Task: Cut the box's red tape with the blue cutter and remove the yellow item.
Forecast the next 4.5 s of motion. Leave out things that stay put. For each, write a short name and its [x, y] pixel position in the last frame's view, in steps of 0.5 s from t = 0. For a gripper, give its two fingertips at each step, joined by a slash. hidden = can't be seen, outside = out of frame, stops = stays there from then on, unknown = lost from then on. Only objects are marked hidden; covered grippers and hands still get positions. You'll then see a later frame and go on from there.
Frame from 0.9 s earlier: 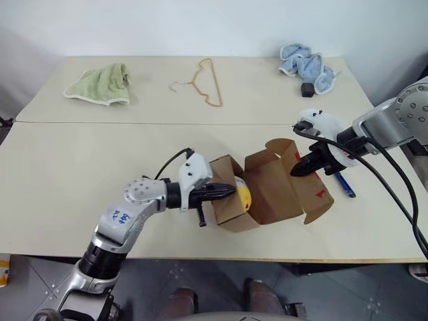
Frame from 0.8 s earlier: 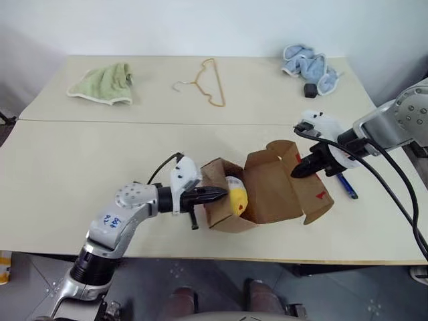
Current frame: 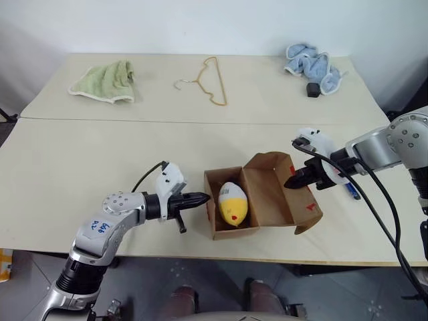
yellow and white egg-shaped toy: [233, 204] [218, 204] [218, 205] [222, 205] [222, 202] [226, 198] [235, 180] [183, 179] [131, 178] [88, 179]
left gripper: [209, 196]/[210, 198] [156, 188]/[170, 207] [84, 217]/[104, 233] [119, 185]/[132, 209] [172, 177]/[180, 198] [206, 178]/[210, 194] [235, 165]/[240, 174] [167, 175]/[182, 185] [100, 186]/[123, 196] [33, 212]/[64, 225]
right gripper: [286, 182]/[284, 186] [297, 162]/[281, 181] [329, 150]/[325, 187] [325, 178]/[322, 222] [324, 177]/[317, 220] [321, 180]/[310, 222] [318, 181]/[305, 223] [303, 177]/[293, 218] [288, 173]/[281, 214] [288, 171]/[284, 209]

